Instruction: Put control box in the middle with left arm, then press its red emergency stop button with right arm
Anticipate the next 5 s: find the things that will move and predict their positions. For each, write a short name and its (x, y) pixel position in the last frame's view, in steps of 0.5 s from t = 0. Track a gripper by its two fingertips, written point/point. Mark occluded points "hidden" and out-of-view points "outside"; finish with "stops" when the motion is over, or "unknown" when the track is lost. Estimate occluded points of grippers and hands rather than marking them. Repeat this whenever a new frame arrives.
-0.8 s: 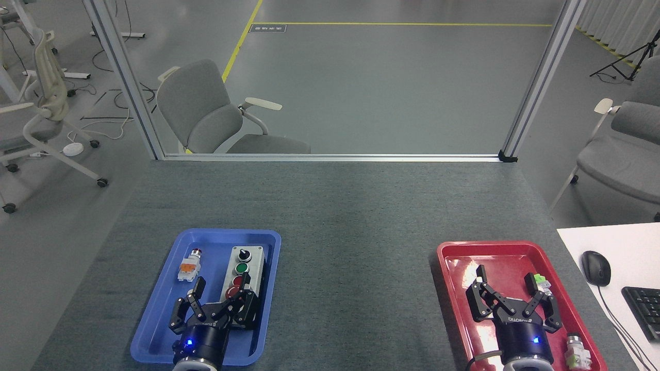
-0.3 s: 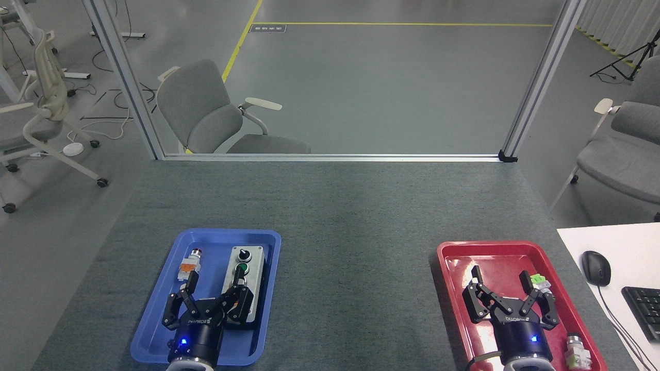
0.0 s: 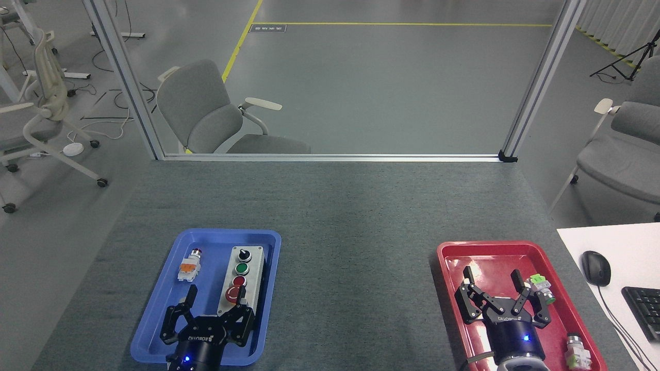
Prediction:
grey control box with buttons: (244, 286) (244, 286) (244, 284) (243, 281) (243, 281) (244, 281) (245, 281) (245, 280) (246, 272) (249, 256) (289, 250)
robot's left gripper: (194, 285)/(238, 285) (223, 310)/(266, 311) (226, 307)/(267, 307) (212, 298)/(254, 298) (217, 293)/(257, 292) (222, 298)/(260, 296) (217, 295)/(256, 293) (223, 292)/(260, 290) (237, 284)/(249, 283) (232, 259)/(232, 259) (286, 257)/(286, 257)
robot's right gripper: (511, 271)/(467, 269) (505, 270)/(462, 269) (498, 264)/(455, 265) (497, 265)/(454, 266) (493, 264)/(450, 265) (493, 263)/(450, 265) stops

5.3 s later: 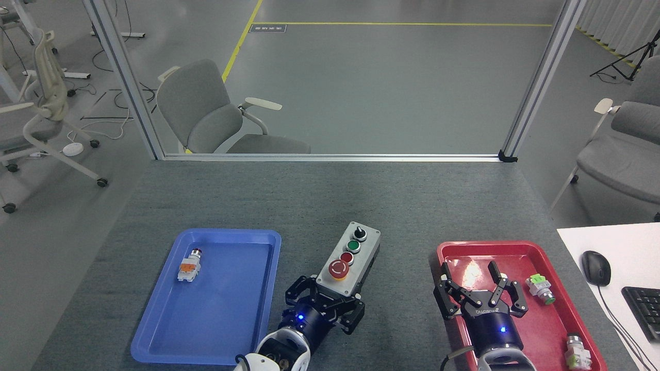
grey control box with buttons: (350, 261) (364, 282) (360, 282) (357, 285) (352, 289) stops
robot's left gripper: (341, 273)/(341, 273) (356, 295)/(356, 295) (334, 291)/(368, 307) (337, 292)/(373, 306) (264, 292)/(298, 303) (163, 256)/(202, 255) (145, 268)/(186, 263) (142, 272)/(185, 268) (138, 275)/(178, 266) (136, 274)/(177, 264) (135, 260)/(176, 251)
robot's right gripper: (487, 263)/(445, 265) (486, 263)/(444, 265) (477, 263)/(435, 266) (452, 261)/(426, 264) (403, 268)/(401, 269) (367, 282)/(367, 282) (348, 285)/(348, 285) (341, 293)/(341, 293) (347, 284)/(347, 284) (415, 256)/(376, 262) (481, 269)/(439, 269)

